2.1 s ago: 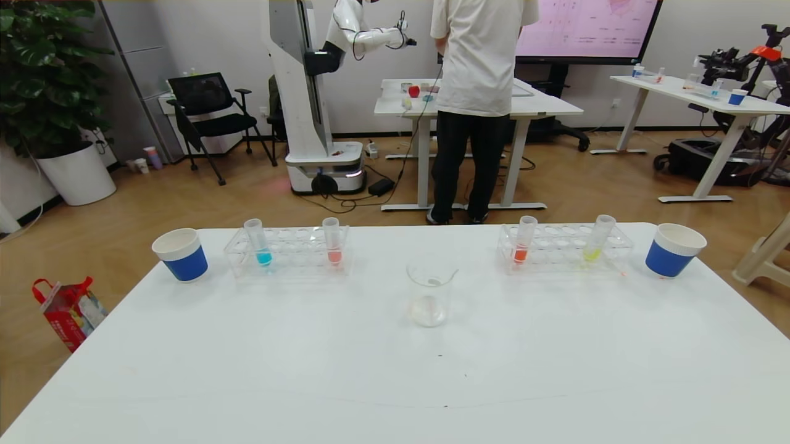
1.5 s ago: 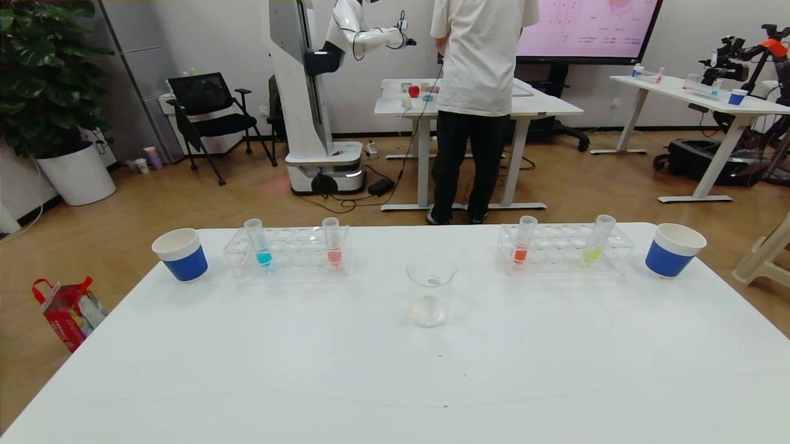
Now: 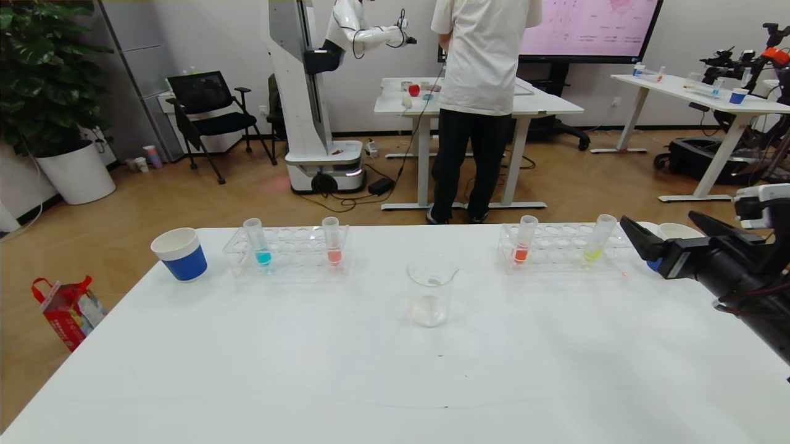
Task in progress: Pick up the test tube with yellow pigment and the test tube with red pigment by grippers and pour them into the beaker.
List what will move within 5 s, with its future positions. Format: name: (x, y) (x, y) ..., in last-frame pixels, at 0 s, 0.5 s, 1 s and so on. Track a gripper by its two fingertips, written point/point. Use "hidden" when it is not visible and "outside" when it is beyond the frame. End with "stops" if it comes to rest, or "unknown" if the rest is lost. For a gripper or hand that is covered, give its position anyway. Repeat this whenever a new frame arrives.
test tube with yellow pigment: (597, 242) (597, 242) (597, 242) (597, 242) (600, 239) (607, 225) (619, 196) (560, 181) (519, 188) (486, 199) (459, 212)
robot's right gripper: (630, 213)/(692, 212) (595, 228)/(648, 227) (586, 216)/(636, 216) (580, 222)/(626, 222) (597, 216)/(611, 216) (604, 203)/(617, 203) (615, 172)/(629, 171) (556, 155)/(569, 151) (473, 176)/(485, 163) (451, 206)/(459, 191) (440, 210)/(446, 195)

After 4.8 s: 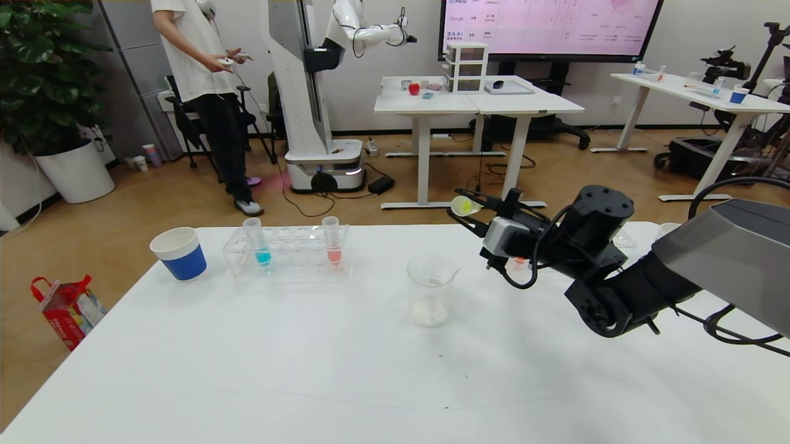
test tube with yellow pigment: (467, 206) (447, 220) (442, 226) (442, 221) (441, 218) (441, 217) (441, 216) (453, 198) (497, 174) (548, 207) (655, 205)
robot's right gripper: (450, 202)/(457, 188) (428, 221)/(433, 207) (427, 229)/(430, 216) (426, 220)/(430, 208) (424, 221)/(426, 209) (424, 224)/(426, 213) (424, 223)/(426, 213) (433, 195)/(440, 180) (487, 153)/(502, 147) (539, 185)/(554, 182) (649, 181)/(665, 180)

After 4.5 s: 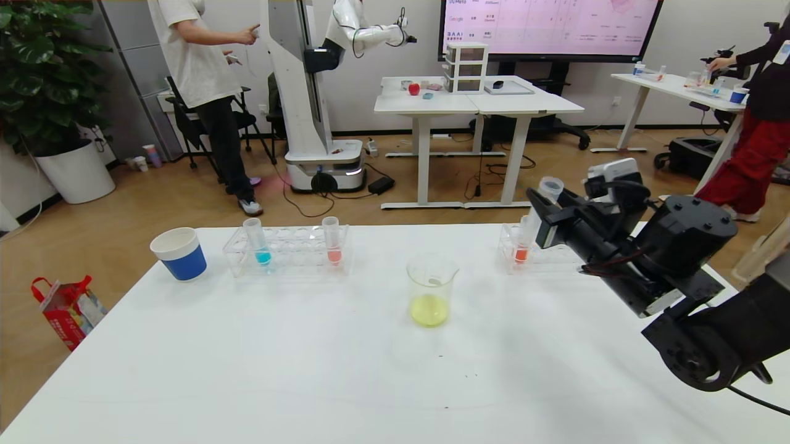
test tube with yellow pigment: (541, 207) (648, 205) (665, 212) (676, 219) (684, 227) (677, 233) (669, 239) (665, 243) stops
robot's right gripper: (534, 184)/(548, 181) (640, 182)/(656, 181) (718, 176)/(735, 176) (696, 188)/(711, 189) (678, 201)/(697, 201) (658, 199)/(715, 201) (621, 170)/(678, 167) (659, 137)/(732, 133) outside outside outside

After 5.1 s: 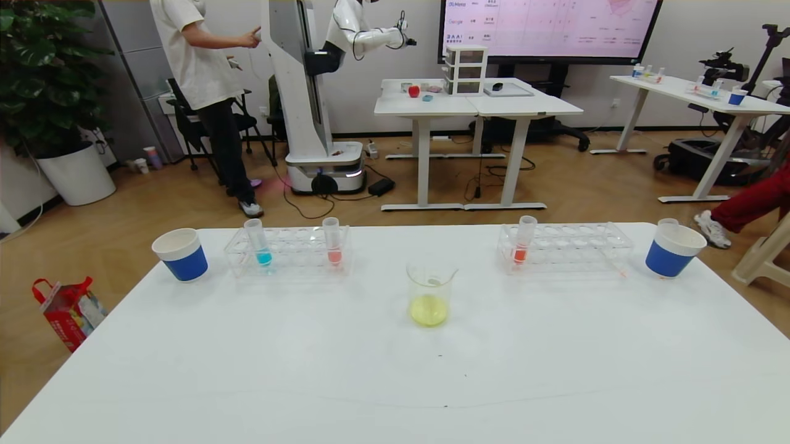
robot's left gripper: outside outside outside outside/(86, 311) (135, 234)/(211, 236) (233, 247)/(293, 249) (268, 244)/(326, 245) (292, 236)/(346, 235) (304, 225)/(353, 225) (305, 227)/(353, 227) (309, 223)/(347, 223)
robot's right gripper: (500, 242)/outside outside stops

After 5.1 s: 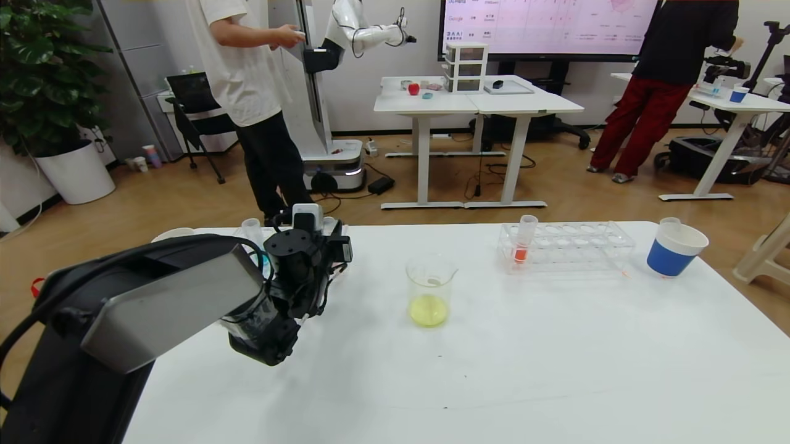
test tube with pinkish-red pigment: (331, 243) (327, 235) (334, 223) (344, 211) (378, 216) (397, 218) (414, 221) (419, 227) stops
robot's left gripper: (322, 223)/(336, 223) (320, 217)/(333, 217) (312, 191)/(326, 192) (343, 187)/(357, 189) (398, 199)/(409, 210) (421, 198)/(429, 214) (437, 209)/(442, 225) (443, 223)/(445, 237) (440, 224)/(440, 238) stops

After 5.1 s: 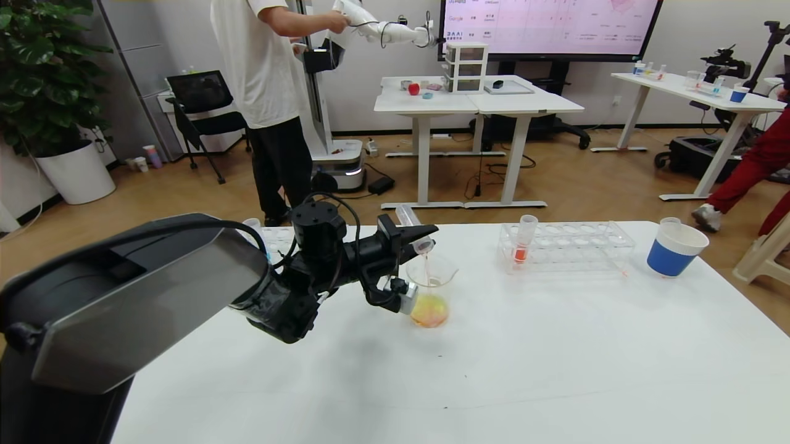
test tube with pinkish-red pigment: (416, 229) (414, 222) (404, 221) (376, 213) (361, 214) (335, 208) (223, 196) (155, 205) (159, 216) (167, 228) (174, 240)
robot's left gripper: (439, 231)/(437, 242) (439, 223)/(436, 234) (429, 217)/(430, 230) (388, 191)/(399, 203) (360, 194)/(376, 196) (325, 185)/(341, 185) (205, 176)/(221, 174) (141, 186)/(158, 184) (151, 199)/(166, 196) (163, 216)/(178, 213) (144, 223)/(197, 213)

